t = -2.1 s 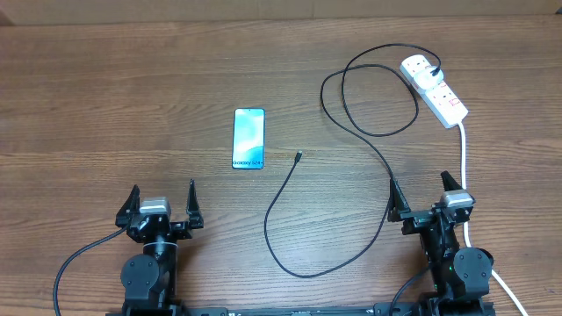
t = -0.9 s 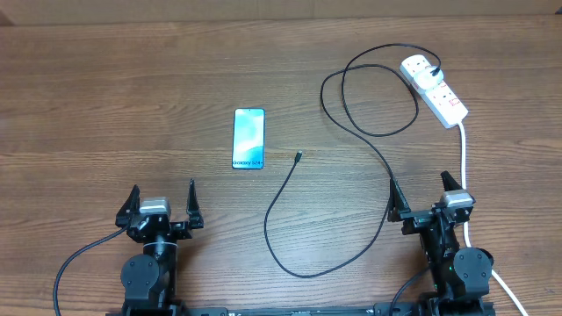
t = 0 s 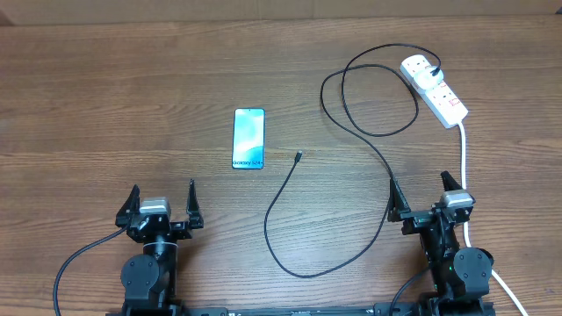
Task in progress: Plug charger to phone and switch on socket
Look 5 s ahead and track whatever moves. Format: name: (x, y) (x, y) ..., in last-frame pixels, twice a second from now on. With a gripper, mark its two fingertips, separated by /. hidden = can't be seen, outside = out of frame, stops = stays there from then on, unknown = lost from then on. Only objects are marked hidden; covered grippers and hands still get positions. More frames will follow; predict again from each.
robot's left gripper: (140, 186)/(189, 184) (174, 175)/(219, 188) (169, 179)/(219, 213) (119, 176)/(182, 209) (149, 112)/(206, 129) (189, 116)/(235, 123) (210, 125)/(259, 133) (219, 132)/(267, 133) (220, 132)/(267, 130) (223, 134)/(268, 130) (220, 137)/(266, 133)

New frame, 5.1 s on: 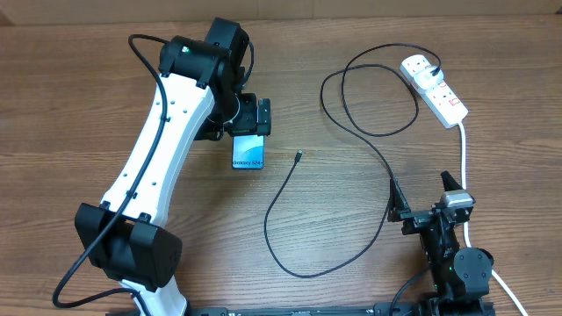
robot's left gripper: (220, 136)/(266, 132) (218, 155)/(264, 151) (227, 147)/(271, 148) (237, 127)/(279, 127) (239, 121)/(282, 120) (237, 125)/(278, 124) (227, 123)/(269, 123) (224, 125)/(266, 124) (225, 125)/(267, 124) (224, 132)/(266, 131) (224, 133)/(265, 132)

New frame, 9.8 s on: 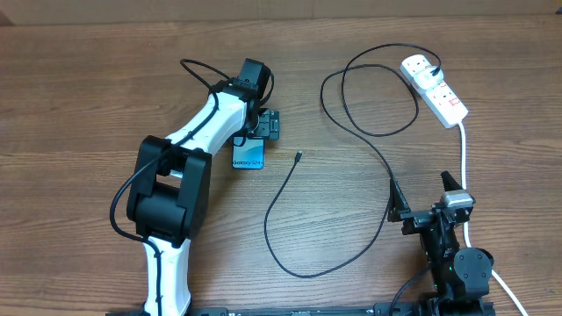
Galaxy phone with blue screen: (249, 139) (249, 139) (249, 139) (249, 139) (249, 139) (249, 139) (248, 140) (248, 141) (249, 145) (258, 152) (270, 145)
robot's left gripper: (233, 132)/(270, 132) (226, 134)/(264, 134) (229, 134)/(265, 135) (231, 135)/(265, 136) (232, 135)/(264, 136) (232, 136)/(263, 136) (233, 136)/(262, 136) (234, 138)/(262, 137) (236, 142)/(262, 141) (248, 151)/(274, 148) (260, 148)/(282, 138)

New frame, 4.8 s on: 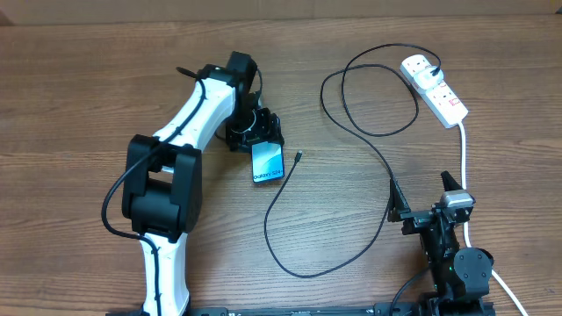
Galaxy phone with blue screen: (266, 152) (276, 134) (285, 119) (285, 117) (285, 114) (286, 112) (286, 112) hidden hidden hidden hidden
robot's left gripper: (255, 149)/(278, 142) (273, 139)/(288, 122) (282, 125)/(288, 99) (285, 121)/(287, 93) (285, 121)/(287, 93) (285, 121)/(287, 92) (284, 123)/(288, 95) (291, 129)/(297, 101) stops
robot's right gripper: (395, 179)/(442, 173) (395, 179)/(442, 173) (395, 179)/(442, 173) (360, 209)/(386, 183) (381, 204)/(406, 182) (353, 152)/(372, 143) (301, 152)/(346, 159) (280, 123)/(318, 132) (290, 126)/(312, 132) (297, 124)/(308, 127) (302, 124)/(302, 125)

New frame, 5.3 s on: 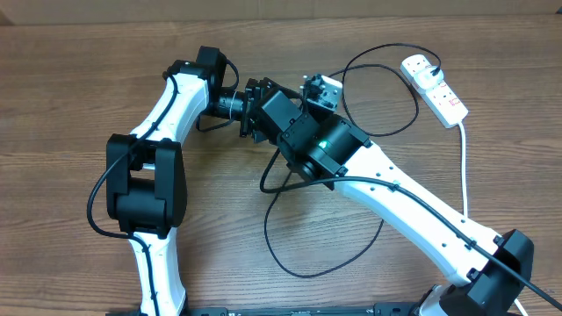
Galaxy phone with blue screen: hidden hidden hidden hidden (297, 103) (292, 90) (258, 70) (238, 71) (222, 72) stops
robot's left gripper: (292, 128)/(297, 98) (293, 125)/(297, 97) (294, 117)/(296, 105) (294, 112)/(294, 111) (296, 99)/(296, 99) (289, 88)/(289, 88) (249, 71)/(249, 71) (227, 69)/(227, 69) (221, 74)/(221, 74) stops
robot's right gripper: (303, 124)/(303, 124) (310, 121)/(310, 121) (296, 120)/(296, 123) (290, 115)/(293, 132) (293, 114)/(325, 145) (325, 138)/(371, 164) (321, 135)/(365, 164) (302, 137)/(343, 164) (295, 147)/(326, 164) (297, 148)/(313, 158) (295, 155)/(311, 164)

